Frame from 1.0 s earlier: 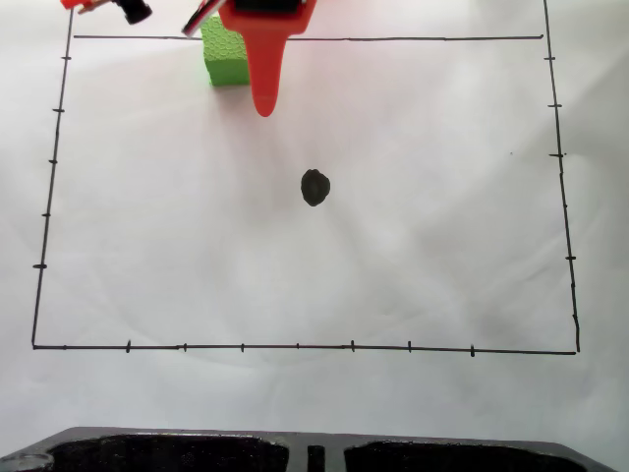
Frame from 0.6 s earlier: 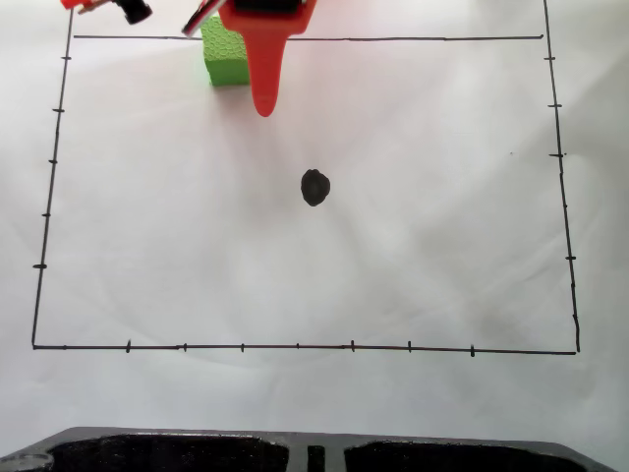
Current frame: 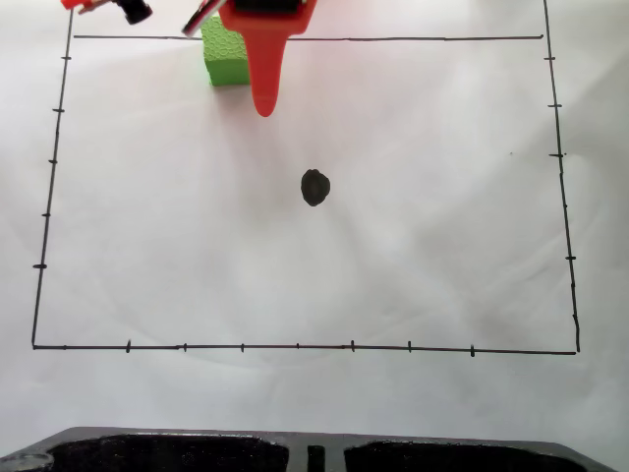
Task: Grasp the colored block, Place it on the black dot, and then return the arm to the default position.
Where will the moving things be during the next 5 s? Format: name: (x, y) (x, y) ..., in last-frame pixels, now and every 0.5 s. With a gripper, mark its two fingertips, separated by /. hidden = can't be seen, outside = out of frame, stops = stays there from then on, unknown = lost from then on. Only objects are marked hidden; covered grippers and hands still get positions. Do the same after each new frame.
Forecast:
green foam block: (228, 50) (228, 50) (228, 50) (228, 50) (228, 50) (228, 50) (228, 50) (228, 50) (228, 49) (228, 49) (247, 79)
orange robot gripper: (264, 114)/(265, 104) (267, 102)/(268, 92) (257, 52)/(258, 44) (210, 10)/(215, 5) outside (208, 47)/(205, 11) (232, 81)/(219, 24) (245, 102)/(225, 33) (241, 95)/(226, 32) (234, 83)/(225, 30) (249, 108)/(243, 60)

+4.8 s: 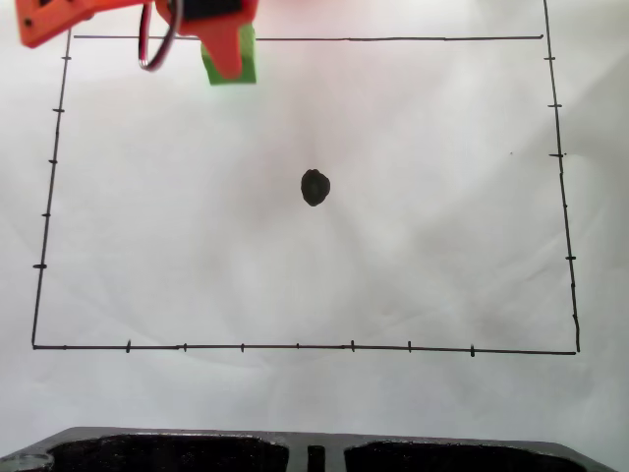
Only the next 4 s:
green foam block: (228, 48) (268, 114) (305, 170) (315, 184) (308, 188) stops
orange robot gripper: (231, 77)/(225, 29) (269, 144)/(264, 96) (305, 202)/(301, 153) (318, 221)/(312, 163) (327, 238)/(310, 162) (325, 199)/(304, 115) (278, 81)/(271, 31) (253, 38)/(255, 29) (253, 95)/(254, 87)

